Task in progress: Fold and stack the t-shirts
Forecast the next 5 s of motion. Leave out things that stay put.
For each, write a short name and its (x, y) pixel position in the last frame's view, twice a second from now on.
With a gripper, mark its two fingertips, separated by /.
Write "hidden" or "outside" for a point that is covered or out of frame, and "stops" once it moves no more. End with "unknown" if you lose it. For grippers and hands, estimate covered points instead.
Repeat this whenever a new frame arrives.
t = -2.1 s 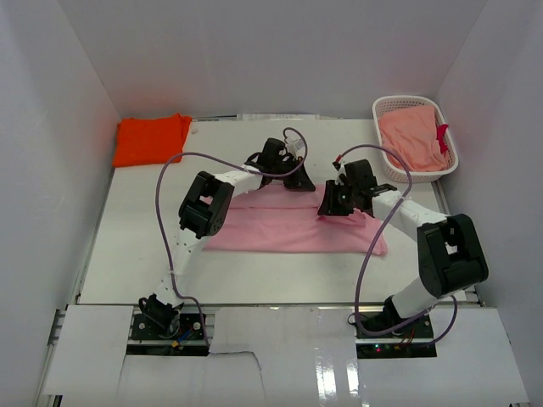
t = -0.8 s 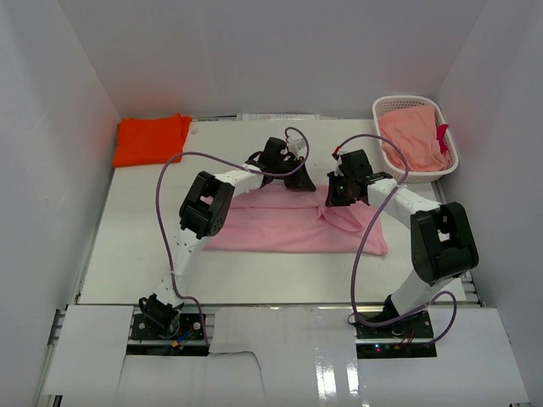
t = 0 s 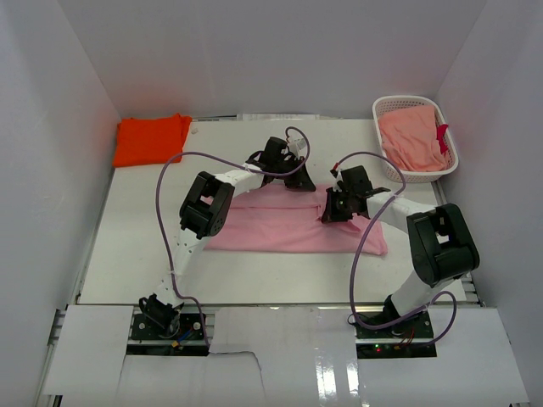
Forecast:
pink t-shirt: (294, 219) (294, 219) (294, 219) (294, 219) (292, 218) (287, 217) (284, 218) stops
robot's left gripper: (315, 189)/(315, 189) (315, 189)/(315, 189) (315, 190)/(315, 190) (315, 190)/(315, 190) (315, 190)/(315, 190) (315, 190)/(315, 190) (312, 192)/(312, 192) (311, 192)/(311, 192) (311, 192)/(311, 192) (307, 189)/(308, 189) (277, 141)/(285, 140)
robot's right gripper: (322, 220)/(322, 220) (324, 208)/(324, 208) (322, 206)/(322, 206) (321, 202)/(321, 202) (319, 211)/(319, 211) (317, 206)/(317, 206) (329, 200)/(329, 200) (336, 220)/(336, 220) (336, 230)/(336, 230) (341, 208)/(356, 211) (350, 205)/(372, 211)

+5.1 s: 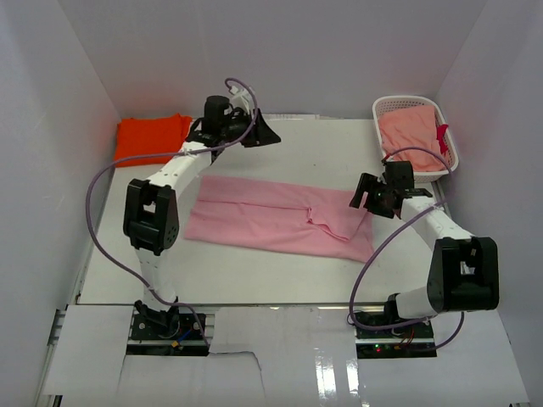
pink t-shirt: (281, 218) (281, 218) (281, 218) (280, 218) (279, 217) (279, 218) (280, 220) (286, 219) (290, 224) stops
robot's left gripper: (273, 140)/(280, 140) (247, 195)/(255, 192) (242, 195)/(250, 193) (239, 195)/(247, 192) (237, 197)/(245, 194) (232, 205)/(240, 201) (231, 215)/(240, 211) (245, 225)/(253, 221) (258, 245)/(267, 241) (262, 247)/(272, 244) (243, 183)/(255, 179)
robot's right gripper: (351, 204)/(372, 211) (353, 213)/(372, 221) (353, 210)/(371, 218) (356, 212)/(368, 217) (355, 207)/(367, 212) (350, 197)/(363, 202) (340, 178)/(352, 183) (328, 159)/(340, 163) (318, 145)/(330, 150) (312, 141)/(326, 146) (338, 119)/(357, 123)

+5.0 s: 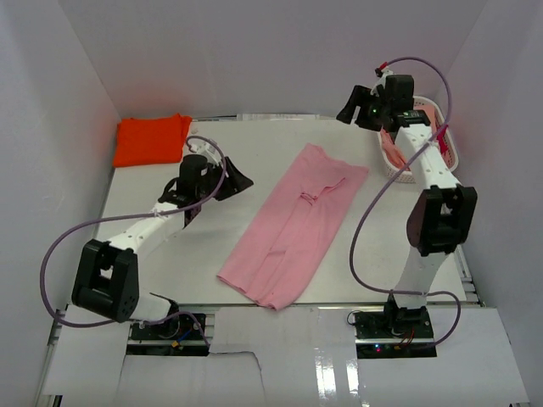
pink t-shirt: (293, 226) (293, 226) (293, 226) (293, 226) (293, 225) (296, 224) (297, 222) (296, 218) (292, 213) (288, 209) (285, 207)
robot's left gripper: (241, 188)/(253, 183) (281, 172)/(288, 170) (305, 173)/(310, 172) (306, 184)/(311, 183) (303, 182)/(310, 181) (300, 182)/(308, 182) (287, 181)/(295, 178) (274, 178)/(284, 174) (270, 173)/(281, 170) (269, 167)/(280, 164) (268, 167)/(282, 163)
robot's right gripper: (337, 118)/(355, 123) (339, 189)/(358, 195) (335, 189)/(353, 196) (334, 182)/(351, 189) (334, 183)/(351, 190) (332, 178)/(348, 185) (324, 161)/(340, 168) (313, 151)/(328, 157) (306, 147)/(321, 153) (305, 146)/(321, 151) (303, 141)/(320, 146)

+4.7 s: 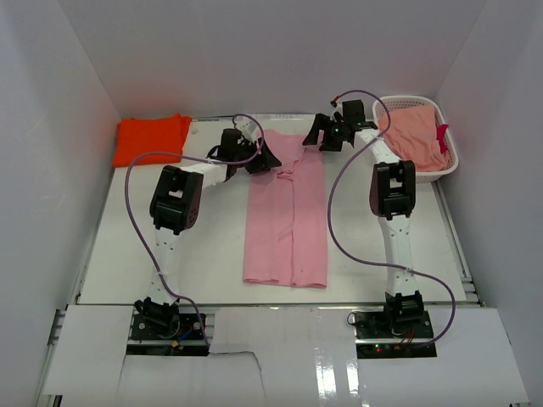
robot's left gripper: (269, 168)/(280, 164) (267, 161)/(282, 157) (246, 124)/(263, 121) (226, 211)/(244, 206) (224, 252)/(241, 245) (232, 271)/(247, 263) (234, 273)/(249, 265) (235, 273)/(250, 265) (235, 273)/(250, 265) (236, 274)/(250, 267) (240, 276)/(252, 269)
robot's right gripper: (304, 143)/(320, 148) (304, 141)/(321, 145) (318, 119)/(338, 119) (310, 223)/(331, 221) (318, 257)/(338, 257) (318, 280)/(334, 282) (314, 282)/(325, 284) (314, 283)/(321, 284) (317, 281)/(320, 281) stops

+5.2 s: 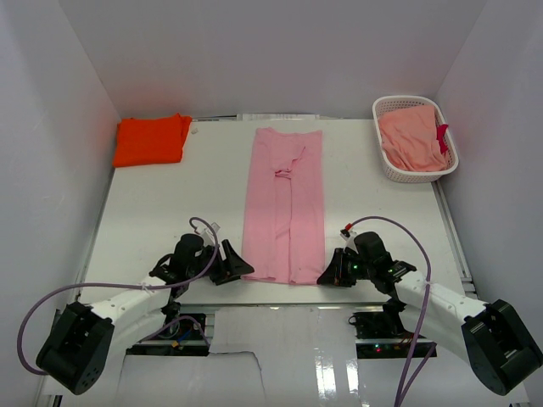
pink t-shirt: (284, 207) (284, 207) (284, 207) (284, 207) (284, 206) (285, 205) (285, 203) (285, 198) (285, 193) (285, 187) (284, 184)
robot's left gripper: (242, 276)/(253, 270) (246, 280)/(250, 278) (245, 279)/(252, 275) (247, 277)/(249, 276) (250, 277)/(250, 277) (250, 273)/(250, 273) (253, 263)/(253, 263) (256, 249)/(256, 249) (256, 232)/(256, 232) (257, 213)/(257, 213) (256, 201)/(256, 201)
robot's right gripper: (318, 281)/(318, 281) (318, 281)/(318, 281) (319, 281)/(319, 281) (319, 281)/(319, 281) (320, 281)/(320, 281) (319, 274)/(319, 274) (317, 267)/(317, 267) (314, 257)/(315, 257) (316, 239)/(317, 239) (315, 225)/(315, 225) (316, 211)/(316, 211)

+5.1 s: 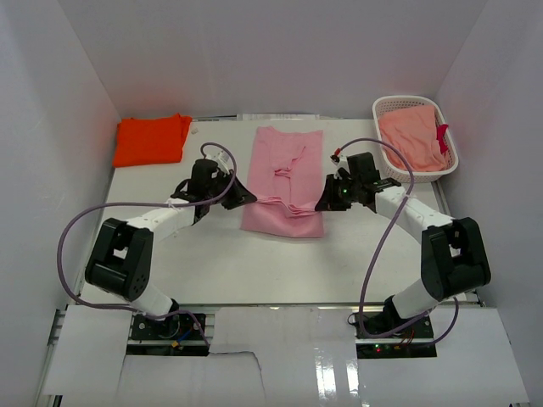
robot's left gripper: (256, 198)/(256, 198) (256, 192)/(256, 192) (255, 186)/(255, 186) (256, 189)/(256, 189) (257, 183)/(257, 183) (255, 185)/(257, 184) (251, 187)/(260, 182) (248, 184)/(257, 179) (256, 175)/(263, 173) (283, 208)/(283, 208) (288, 222)/(288, 222)
robot's right gripper: (316, 208)/(316, 208) (315, 198)/(315, 198) (314, 192)/(314, 192) (314, 192)/(314, 192) (314, 189)/(315, 189) (312, 188)/(315, 189) (310, 182)/(318, 183) (313, 182)/(321, 183) (314, 174)/(316, 174) (302, 192)/(302, 192) (292, 193)/(292, 193)

